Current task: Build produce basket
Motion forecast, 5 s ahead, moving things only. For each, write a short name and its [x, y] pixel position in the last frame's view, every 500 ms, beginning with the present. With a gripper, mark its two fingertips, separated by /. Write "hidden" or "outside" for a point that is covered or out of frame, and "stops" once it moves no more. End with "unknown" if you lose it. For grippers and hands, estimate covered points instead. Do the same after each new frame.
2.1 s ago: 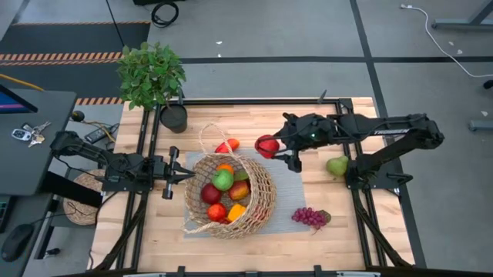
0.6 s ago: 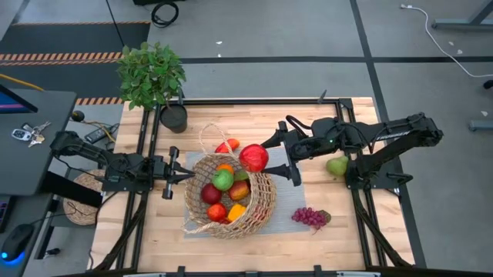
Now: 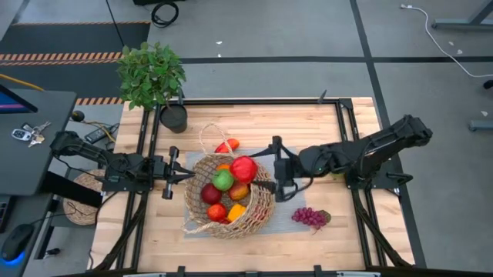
red pomegranate: [243, 169] [236, 182] [230, 192] [228, 189] [219, 178] [207, 183] [200, 186] [206, 183] stops
right gripper: [249, 156]/[250, 182] [239, 172]/[243, 190] [232, 186]/[237, 197] [232, 184]/[236, 194] [224, 167]/[227, 184] [210, 172]/[216, 188] [200, 177]/[208, 192] [205, 171]/[214, 190] [206, 163]/[216, 185] [209, 153]/[217, 175] [217, 139]/[223, 165]

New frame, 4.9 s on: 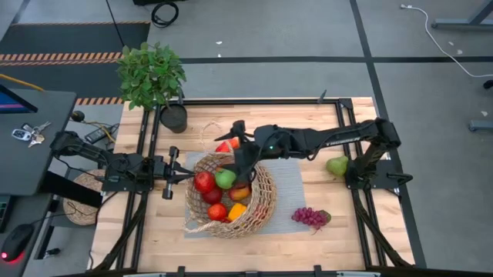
green pear: [337, 165] [337, 165] [337, 165] [337, 165] [337, 165] [337, 165] [337, 165] [337, 165] [334, 165] hidden [278, 182]
right gripper: [213, 140]/[220, 166] [230, 137]/[235, 162] [259, 142]/[264, 166] [291, 149]/[295, 170] [324, 156]/[327, 175] [328, 156]/[329, 175] [332, 157]/[330, 175] [336, 157]/[332, 175] [333, 158]/[330, 174] [303, 165]/[303, 184] [278, 171]/[277, 192]

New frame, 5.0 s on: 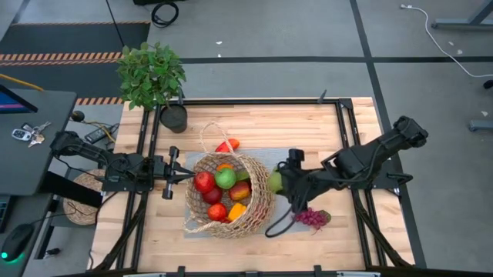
green pear: [278, 182] [261, 187] [240, 191] [211, 203] [204, 204] stops
left gripper: [195, 173]/[195, 175] [195, 173]/[195, 175] [195, 173]/[195, 175] [195, 173]/[195, 175] [195, 173]/[195, 175] [195, 173]/[195, 175] [195, 173]/[195, 175] [195, 173]/[195, 175] [195, 160]/[195, 162] [195, 160]/[195, 162] [189, 154]/[189, 155]
right gripper: [278, 171]/[277, 192] [257, 179]/[263, 198] [250, 179]/[259, 190] [247, 173]/[255, 186] [241, 168]/[247, 187] [234, 163]/[237, 185] [259, 160]/[258, 182] [257, 149]/[257, 170] [263, 125]/[260, 146] [260, 109]/[254, 130] [256, 105]/[249, 125]

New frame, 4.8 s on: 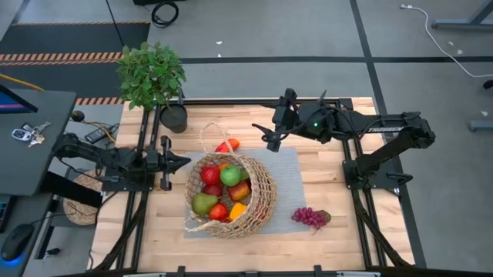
red-orange mango: [227, 147] [227, 147] [227, 147] [227, 147] [227, 147] [227, 148] [226, 149] [226, 147] [224, 145] [223, 142] [228, 108]
left gripper: [191, 158]/[191, 160] [185, 146]/[185, 148] [184, 142]/[184, 143] [184, 138]/[184, 140] stops
right gripper: [259, 105]/[251, 125] [253, 106]/[246, 126] [246, 110]/[243, 127] [239, 118]/[240, 132] [228, 128]/[234, 143] [223, 136]/[232, 151] [223, 140]/[232, 154] [223, 139]/[231, 152] [223, 136]/[230, 149] [223, 133]/[229, 146] [228, 99]/[229, 116]

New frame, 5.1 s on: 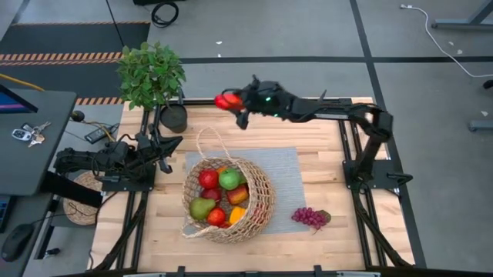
red-orange mango: [230, 101] [229, 117] [231, 125] [234, 124] [238, 117] [241, 115] [240, 120] [235, 138] [230, 163] [222, 182] [217, 191]
right gripper: [229, 92]/[229, 110] [232, 105]/[232, 128] [229, 123]/[235, 136] [230, 123]/[237, 135] [235, 113]/[239, 128] [240, 106]/[241, 122] [238, 108]/[241, 124] [232, 126]/[237, 143] [227, 152]/[232, 171] [218, 170]/[224, 190] [214, 180]/[220, 200]

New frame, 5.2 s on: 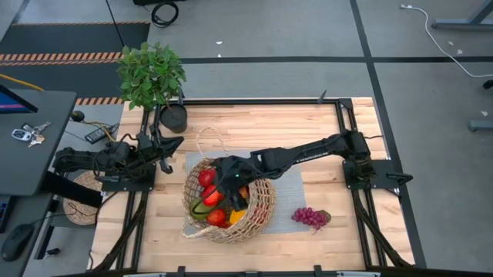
purple grape bunch: [311, 218] [311, 218] [311, 218] [311, 218] [311, 218] [311, 218] [311, 218] [311, 218] [311, 218] [308, 217] [300, 215]
right gripper: [214, 183]/[221, 202] [230, 178]/[238, 206] [259, 174]/[266, 213] [297, 195]/[297, 219] [304, 202]/[304, 225] [304, 204]/[304, 224] [304, 207]/[304, 224] [305, 208]/[305, 223] [307, 210]/[306, 222] [304, 210]/[304, 221] [295, 208]/[294, 219]

